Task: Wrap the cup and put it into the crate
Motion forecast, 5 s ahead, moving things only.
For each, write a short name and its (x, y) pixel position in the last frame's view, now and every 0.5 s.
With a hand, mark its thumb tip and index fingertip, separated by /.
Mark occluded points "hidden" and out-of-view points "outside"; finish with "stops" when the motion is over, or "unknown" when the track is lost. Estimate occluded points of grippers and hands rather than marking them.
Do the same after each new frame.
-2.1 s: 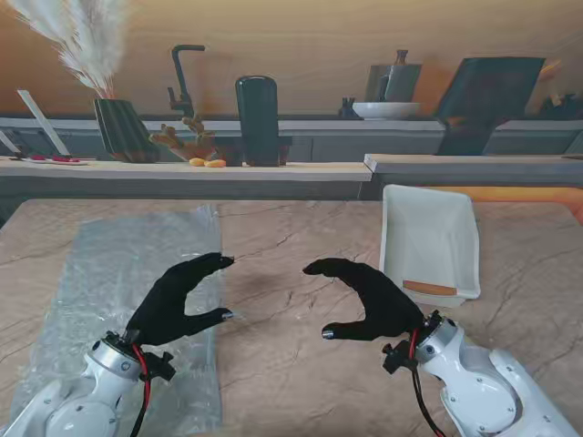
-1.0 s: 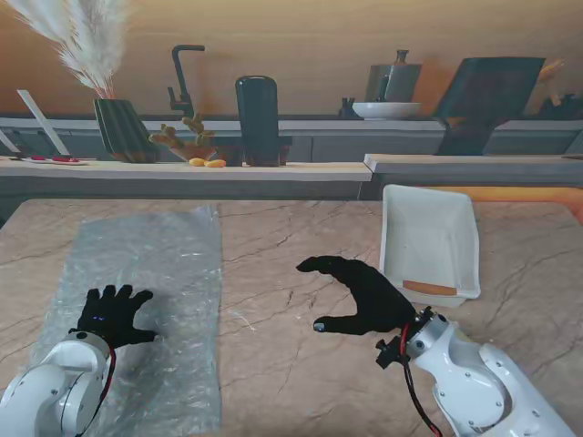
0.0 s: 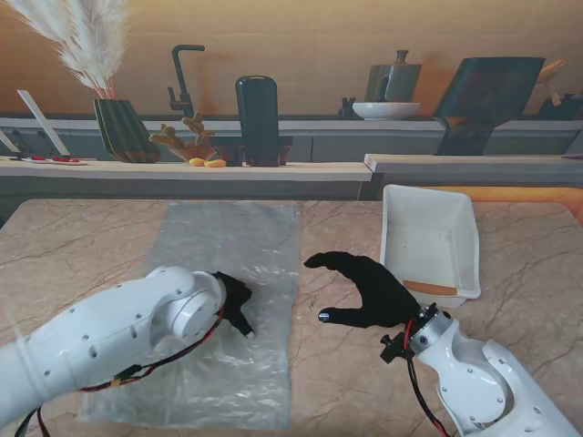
translucent plastic wrap sheet: (210, 319) (260, 324) (266, 324) (275, 330) (284, 328) (284, 312) stops
left black-gloved robot hand: (251, 335)/(251, 292) (291, 333)/(292, 293) (295, 331)/(305, 297) (293, 335)/(313, 309) (299, 322)/(326, 300) (309, 315)/(323, 286) (316, 313)/(322, 281) (320, 312)/(319, 278) (314, 315)/(314, 281) (307, 303)/(313, 271) (282, 298)/(285, 266)
right black-gloved robot hand: (319, 316)/(304, 264) (323, 316)/(309, 263) (324, 314)/(310, 263) (324, 313)/(311, 262) (325, 311)/(312, 260) (325, 310)/(312, 260) (327, 310)/(313, 259) (328, 308)/(315, 258) (327, 307)/(314, 257) (338, 312)/(325, 260) (388, 340)/(379, 287)

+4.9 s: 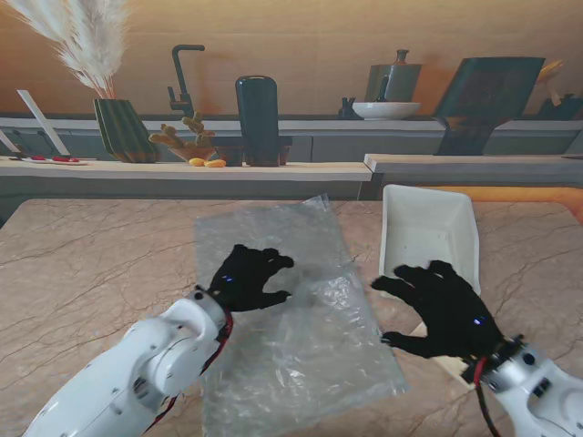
beige lidded cup: (451, 349) (451, 349) (451, 349) (452, 349) (454, 351) (380, 354) (318, 346) (294, 343) (290, 345) stops
left black-gloved robot hand: (290, 296)/(293, 263) (244, 312)/(242, 279) (227, 318)/(224, 283) (224, 319)/(220, 283) (219, 321)/(216, 284) (211, 322)/(208, 287) (212, 328)/(210, 293) (231, 334)/(230, 297) (254, 341)/(256, 303) (266, 348)/(269, 312) (271, 352)/(273, 322)
right black-gloved robot hand: (382, 339)/(372, 285) (419, 347)/(421, 298) (434, 355)/(442, 308) (433, 362)/(448, 314) (432, 367)/(453, 318) (368, 383)/(370, 320) (314, 377)/(302, 312) (294, 368)/(275, 314) (290, 365)/(269, 321) (295, 367)/(274, 327) (323, 393)/(295, 350)

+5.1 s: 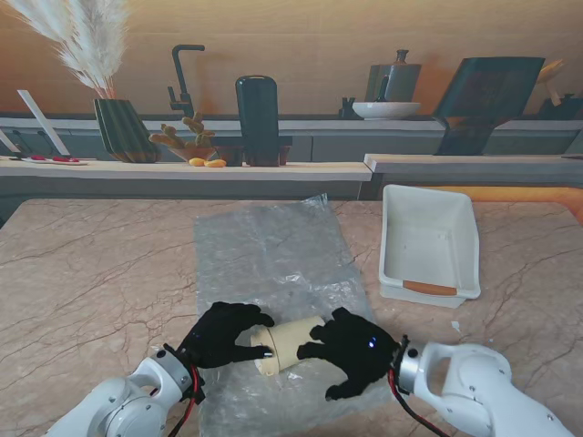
translucent plastic wrap sheet: (288, 315) (288, 315) (283, 314) (279, 308) (274, 301) (274, 286) (274, 282) (272, 275) stops
beige lidded cup: (289, 345) (290, 344) (290, 342) (289, 343) (289, 343) (287, 330) (285, 324) (282, 318) (279, 315) (277, 313) (278, 310)
left black-gloved robot hand: (271, 353)/(273, 323) (271, 351)/(271, 321) (269, 348)/(270, 320) (279, 344)/(280, 312) (289, 341)/(291, 304) (285, 344)/(283, 310) (277, 321)/(278, 299) (266, 299)/(274, 286) (263, 291)/(273, 276) (266, 300)/(274, 276) (268, 321)/(276, 283)
right black-gloved robot hand: (327, 397)/(298, 353) (347, 416)/(318, 377) (332, 382)/(313, 368) (326, 365)/(309, 352) (320, 347)/(305, 335) (310, 315)/(302, 301) (306, 303)/(298, 286) (304, 308)/(289, 282) (296, 331)/(273, 297) (289, 331)/(267, 291) (284, 332)/(263, 287)

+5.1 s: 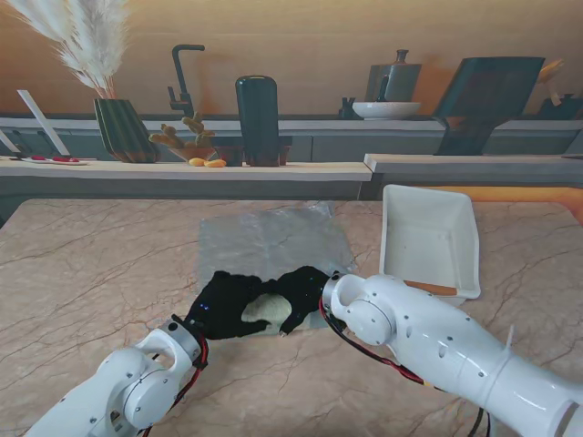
translucent plastic wrap sheet: (275, 273) (277, 271) (278, 276) (278, 280) (278, 281) (279, 281) (280, 281) (277, 283) (269, 286) stops
left black-gloved robot hand: (269, 325)/(276, 285) (267, 326)/(278, 286) (271, 330)/(276, 292) (275, 327)/(277, 295) (276, 319)/(273, 293) (271, 324)/(269, 289) (266, 328)/(269, 288) (265, 328)/(269, 290) (264, 323)/(261, 289) (262, 317)/(259, 290) (259, 312)/(254, 286)
right black-gloved robot hand: (282, 332)/(262, 287) (292, 330)/(278, 286) (296, 331)/(281, 288) (297, 322)/(280, 278) (296, 343)/(276, 295) (292, 336)/(274, 290) (292, 330)/(277, 288) (296, 317)/(286, 284) (294, 304)/(287, 272) (295, 322)/(273, 279) (295, 331)/(267, 286)

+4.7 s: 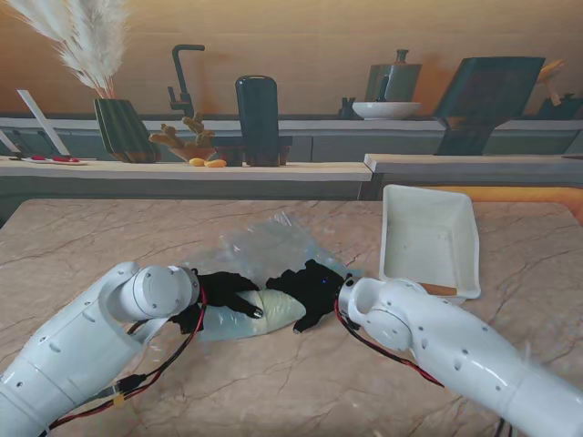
translucent plastic wrap sheet: (271, 286) (273, 286) (284, 292) (287, 294) (282, 294) (276, 294) (273, 296) (273, 299) (274, 302) (276, 306) (277, 309)
left black-gloved robot hand: (261, 314)/(258, 290) (257, 311)/(252, 283) (257, 335)/(256, 292) (269, 344)/(271, 296) (270, 340)/(268, 294) (268, 335)/(260, 291) (273, 330)/(257, 292) (268, 325)/(252, 291) (260, 320)/(245, 289) (259, 321)/(246, 289) (266, 329)/(256, 291)
right black-gloved robot hand: (296, 330)/(267, 285) (294, 332)/(268, 287) (292, 337)/(276, 293) (293, 336)/(281, 294) (290, 323)/(284, 290) (287, 310)/(286, 285) (296, 317)/(278, 279) (295, 322)/(273, 282) (293, 327)/(269, 287) (291, 331)/(268, 291) (289, 333)/(273, 295)

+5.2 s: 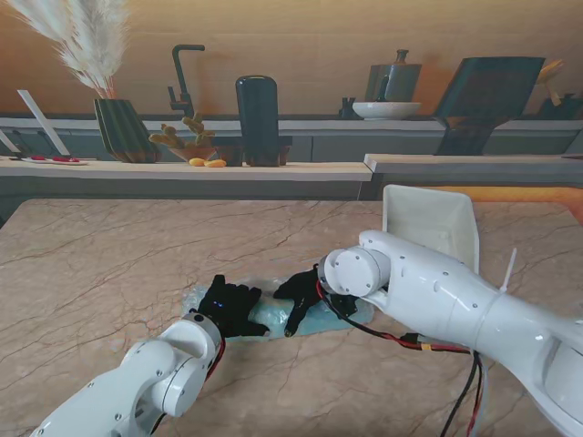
translucent plastic wrap sheet: (277, 310) (277, 313) (273, 316) (267, 309) (274, 315) (281, 320) (275, 320) (265, 324) (259, 328) (255, 332) (271, 306)
beige lidded cup: (276, 317) (275, 320) (271, 320) (268, 314) (272, 318) (276, 321) (271, 321) (263, 324) (257, 328) (253, 331) (264, 306)
left black-gloved robot hand: (269, 332)/(260, 291) (273, 327)/(257, 295) (271, 314)/(250, 299) (265, 308)/(250, 292) (268, 332)/(268, 291) (265, 340)/(268, 298) (266, 329)/(261, 297) (265, 316)/(251, 298) (259, 306)/(244, 294) (248, 298)/(239, 288) (237, 284)/(231, 268)
right black-gloved robot hand: (288, 334)/(274, 296) (289, 332)/(277, 296) (290, 341)/(270, 298) (286, 332)/(261, 289) (290, 338)/(268, 294) (292, 332)/(278, 295) (287, 330)/(274, 293) (281, 345)/(263, 298) (282, 351)/(258, 301) (287, 351)/(257, 305) (291, 328)/(271, 278)

